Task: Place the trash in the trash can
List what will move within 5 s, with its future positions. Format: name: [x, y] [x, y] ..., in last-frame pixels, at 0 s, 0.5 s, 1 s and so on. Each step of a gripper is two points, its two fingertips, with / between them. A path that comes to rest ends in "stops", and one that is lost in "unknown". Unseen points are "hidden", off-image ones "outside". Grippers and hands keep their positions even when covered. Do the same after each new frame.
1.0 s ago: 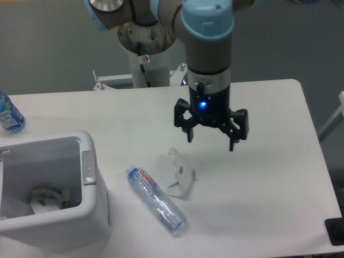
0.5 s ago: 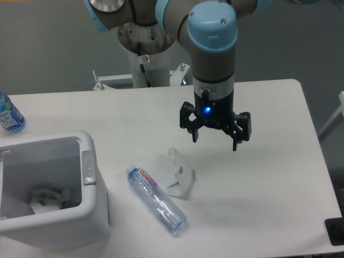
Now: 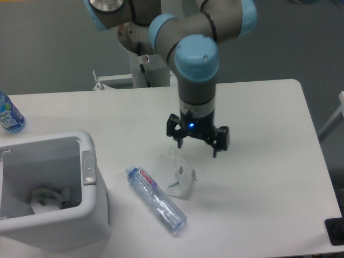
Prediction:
crumpled white wrapper: [182, 174] [182, 174] [182, 175] [189, 176] [185, 185] [95, 172] [26, 166] [55, 197] [62, 198] stops
black two-finger gripper: [180, 148]/[214, 157] [162, 163]/[193, 174] [168, 172]/[185, 179] [185, 174]/[191, 176] [192, 179]/[196, 180] [113, 160]/[118, 161] [25, 151]/[34, 154] [6, 154]/[43, 166] [65, 169]/[118, 176] [140, 206]/[182, 195] [153, 219]/[189, 207]

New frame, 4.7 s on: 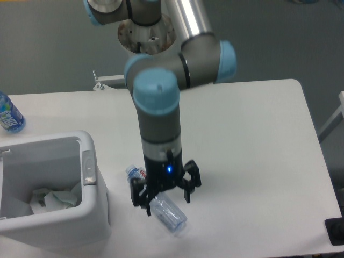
clear plastic bottle: [156, 200] [156, 199] [156, 198] [157, 198] [161, 196] [167, 192] [178, 195] [166, 196] [124, 189] [55, 195] [61, 185]
black two-finger gripper: [149, 215]/[189, 203] [155, 221]/[190, 209] [161, 222]/[193, 210] [164, 221]/[194, 209] [166, 221]/[191, 211] [169, 219]/[187, 212] [181, 225]/[200, 217] [163, 224]/[190, 218] [111, 212]/[146, 213] [28, 213]/[70, 216] [0, 201]/[56, 216]

